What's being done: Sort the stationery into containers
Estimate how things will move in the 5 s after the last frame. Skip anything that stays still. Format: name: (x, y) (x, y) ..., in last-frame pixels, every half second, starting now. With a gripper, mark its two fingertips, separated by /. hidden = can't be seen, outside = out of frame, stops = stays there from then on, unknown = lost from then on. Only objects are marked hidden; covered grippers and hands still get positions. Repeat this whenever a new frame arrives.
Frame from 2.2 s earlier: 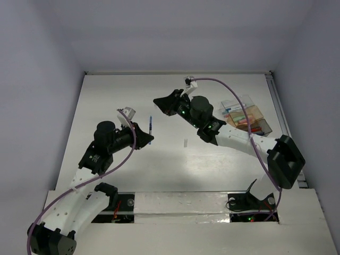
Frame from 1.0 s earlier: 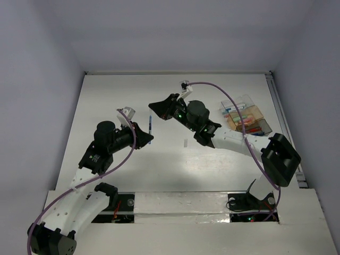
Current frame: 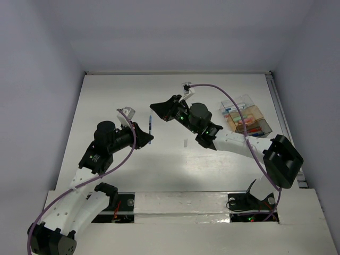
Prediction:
blue pen: (150, 130) (150, 130) (150, 130) (150, 130) (149, 131) (149, 135) (149, 139) (149, 142) (149, 138) (145, 124) (149, 129)
clear pen cap: (151, 110) (150, 107) (150, 108) (150, 113) (149, 116) (150, 120) (150, 124) (151, 127) (147, 123) (141, 108) (146, 113)
robot's left gripper: (152, 136)/(153, 136) (152, 136)/(153, 136) (152, 135)/(153, 136) (151, 136)/(152, 136) (151, 137)/(151, 137) (150, 141)/(151, 142) (151, 147)/(152, 147) (150, 148)/(151, 148) (152, 144)/(152, 144) (149, 130)/(150, 130) (154, 137)/(155, 137)
robot's right gripper: (151, 104)/(152, 104) (150, 100)/(151, 100) (149, 102)/(150, 102) (149, 107)/(150, 107) (147, 113)/(148, 112) (147, 118)/(148, 118) (148, 126)/(149, 126) (149, 129)/(150, 129) (146, 134)/(146, 134) (157, 152)/(161, 148) (155, 128)/(161, 120)

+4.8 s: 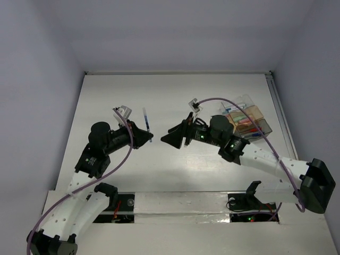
blue pen: (148, 127) (151, 131) (155, 129) (222, 111) (248, 123) (251, 132) (252, 135) stops
clear pen cap: (144, 112) (148, 115) (155, 113) (230, 101) hidden hidden hidden hidden hidden hidden hidden
robot's left gripper: (152, 134)/(153, 134) (155, 138)/(156, 138) (154, 137)/(155, 138) (146, 134)/(158, 141) (147, 137)/(160, 147) stops
robot's right gripper: (160, 139)/(167, 132) (148, 130)/(153, 124) (149, 127)/(149, 127) (221, 101)/(221, 101) (258, 119)/(258, 119) (253, 128)/(253, 128) (250, 125)/(255, 131) (217, 113)/(221, 114) (218, 127)/(225, 126) (217, 132)/(223, 130) (220, 131)/(221, 131)

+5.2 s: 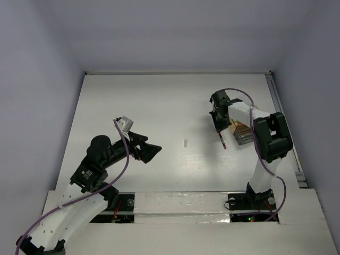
red pen: (221, 138) (217, 138) (193, 123) (165, 131) (155, 132) (151, 130) (148, 128) stops
robot's left gripper: (148, 137)/(161, 147) (147, 136)/(161, 144) (149, 136)/(161, 143) (153, 137)/(159, 141) (153, 136)/(158, 139) (153, 137)/(154, 137) (149, 134)/(150, 134) stops
robot's right gripper: (217, 131)/(217, 131) (213, 131)/(213, 131) (191, 114)/(191, 114) (162, 118)/(162, 118) (154, 121)/(154, 121) (152, 121)/(154, 121) (159, 134)/(168, 131) (167, 149)/(180, 147) (172, 147)/(185, 145) (176, 143)/(190, 142) (177, 138)/(190, 136)

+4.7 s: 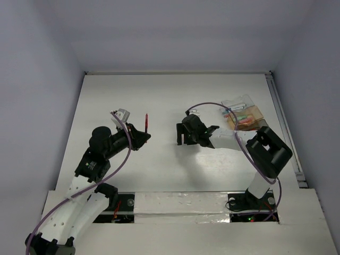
clear pen cap: (185, 143) (185, 143) (185, 143) (183, 142) (181, 142) (181, 141) (170, 120) (159, 104) (153, 109) stops
robot's right gripper: (178, 140)/(191, 139) (175, 137)/(188, 136) (177, 140)/(189, 139) (176, 138)/(185, 137) (181, 137)/(185, 136) (183, 137)/(183, 137) (172, 116)/(172, 116) (159, 100)/(159, 100) (153, 105)/(153, 105) stops

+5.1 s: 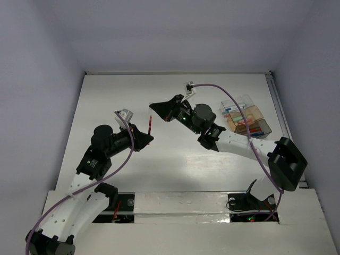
red pen: (149, 130) (149, 130) (149, 132) (149, 138) (149, 142) (150, 146) (147, 131) (151, 133) (152, 132) (218, 122) (251, 133)
clear pen cap: (150, 108) (150, 111) (149, 116) (150, 122) (149, 128) (152, 130) (145, 115) (150, 116) (152, 115) (228, 111) hidden
robot's left gripper: (152, 136)/(152, 136) (151, 135)/(152, 136) (150, 137)/(151, 137) (151, 143)/(152, 143) (151, 148)/(152, 148) (151, 152)/(152, 152) (150, 135)/(151, 135) (155, 139)/(156, 140) (155, 139)/(155, 140) (152, 138)/(158, 144) (149, 138)/(160, 149)
robot's right gripper: (151, 104)/(151, 104) (151, 107)/(151, 106) (149, 113)/(149, 113) (149, 121)/(149, 121) (148, 128)/(148, 127) (151, 131)/(151, 131) (159, 151)/(163, 145) (150, 132)/(157, 126) (149, 129)/(149, 129) (222, 105)/(222, 105) (258, 126)/(258, 126)

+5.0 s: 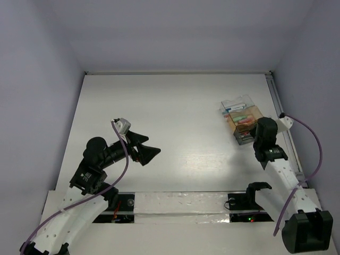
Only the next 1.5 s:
robot's right gripper: (258, 125)/(258, 125) (256, 129)/(256, 129) (251, 120)/(259, 130) (243, 103)/(256, 111)

